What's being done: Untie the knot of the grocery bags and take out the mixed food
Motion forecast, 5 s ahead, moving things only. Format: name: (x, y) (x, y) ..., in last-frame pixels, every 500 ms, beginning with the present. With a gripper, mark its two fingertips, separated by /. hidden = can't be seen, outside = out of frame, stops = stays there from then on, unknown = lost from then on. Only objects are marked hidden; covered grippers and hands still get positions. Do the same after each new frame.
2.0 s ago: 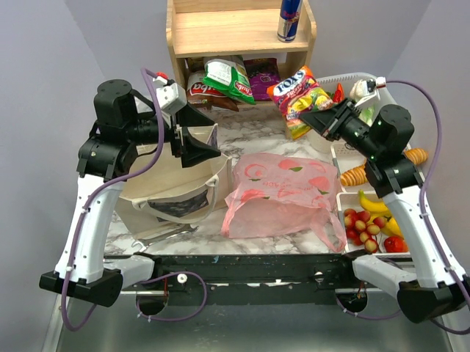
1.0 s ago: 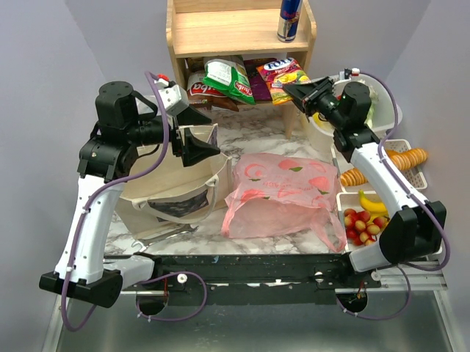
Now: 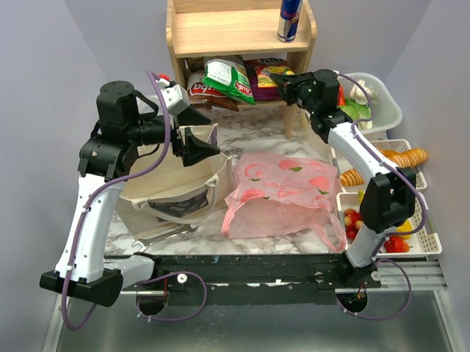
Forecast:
colorful candy packet: (272, 70) (270, 73) (272, 74) (274, 70) (277, 71) (281, 75) stops
pink plastic grocery bag: (283, 197) (283, 197) (283, 197) (283, 197) (283, 197) (283, 197) (283, 199) (282, 208) (282, 210) (282, 213) (281, 221)
robot's left gripper: (211, 121)/(220, 148) (211, 122)/(220, 150) (211, 122)/(220, 150) (210, 122)/(220, 150) (209, 127)/(218, 155) (206, 135)/(215, 165) (211, 147)/(217, 179) (211, 150)/(217, 182) (210, 152)/(216, 184) (212, 154)/(216, 186) (213, 151)/(219, 183)
robot's right gripper: (272, 77)/(272, 79) (272, 71)/(272, 86) (275, 77)/(275, 92) (274, 87)/(274, 89) (274, 84)/(275, 97) (273, 108)/(281, 119) (277, 152)/(292, 141) (278, 199)/(290, 179) (275, 183)/(288, 162) (287, 190)/(296, 171) (294, 185)/(294, 185)

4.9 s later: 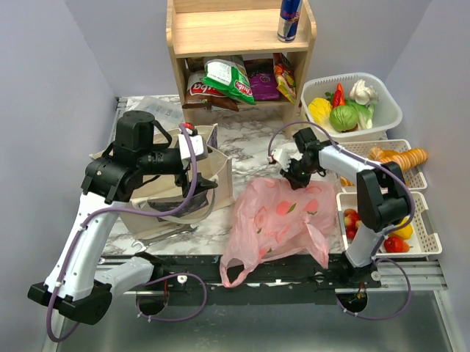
pink plastic grocery bag: (281, 221) (281, 221) (281, 221) (281, 221) (281, 221) (281, 221) (276, 223) (284, 187) (276, 176) (297, 176) (286, 164)
robot's left gripper: (213, 152)/(218, 184) (221, 130)/(228, 168) (233, 129)/(236, 168) (226, 144)/(229, 182) (227, 149)/(229, 186) (227, 151)/(229, 187) (227, 151)/(230, 187) (227, 132)/(233, 171) (267, 117)/(266, 160) (308, 128)/(311, 153) (288, 134)/(288, 135)
robot's right gripper: (293, 187)/(293, 187) (311, 141)/(312, 140) (290, 171)/(299, 147) (298, 201)/(303, 184) (300, 188)/(306, 173) (298, 195)/(303, 184) (299, 208)/(299, 208) (314, 144)/(314, 143) (311, 130)/(311, 129) (301, 139)/(301, 139) (307, 144)/(312, 119)

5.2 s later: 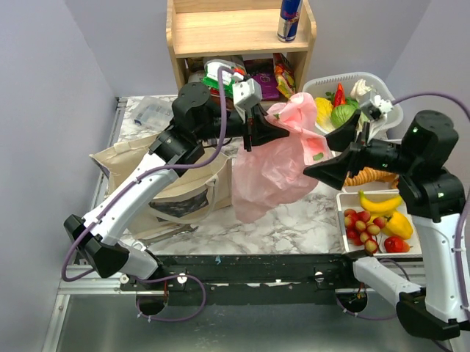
pink plastic grocery bag: (278, 158) (295, 147) (289, 160) (288, 166) (292, 170) (291, 166) (245, 156) (178, 143) (177, 179) (163, 187) (121, 181)
beige canvas tote bag: (168, 180) (168, 180) (168, 180) (168, 180) (168, 180) (168, 180) (168, 180) (168, 180) (168, 180) (159, 178) (128, 172)
robot's left gripper: (289, 130)/(290, 131) (306, 154)/(306, 154) (293, 113)/(293, 143) (258, 139)/(261, 182) (295, 146)/(294, 180) (292, 162)/(292, 164) (254, 138)/(254, 139) (165, 137)/(165, 138) (174, 186)/(174, 188) (150, 197)/(153, 204) (94, 198)/(102, 201)
robot's right gripper: (304, 165)/(312, 141) (293, 148)/(298, 128) (295, 154)/(295, 154) (286, 156)/(286, 156) (288, 166)/(288, 166) (292, 172)/(291, 170) (305, 141)/(305, 130) (298, 135)/(302, 127) (296, 130)/(299, 125) (295, 135)/(299, 130) (295, 138)/(299, 132)

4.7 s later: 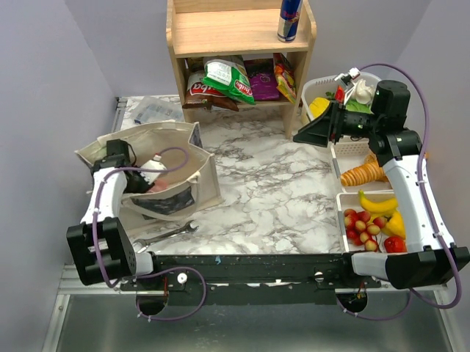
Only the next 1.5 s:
pink plastic grocery bag: (154, 187) (99, 177) (113, 182) (109, 182)
beige canvas tote bag: (154, 176) (110, 169) (115, 175) (115, 175)
robot's left gripper: (131, 196)/(135, 201) (77, 199)/(95, 203) (77, 178)/(108, 185) (79, 109)/(118, 122)
robot's right gripper: (294, 136)/(298, 132) (295, 139)/(299, 132) (294, 143)/(299, 136) (296, 132)/(311, 126)

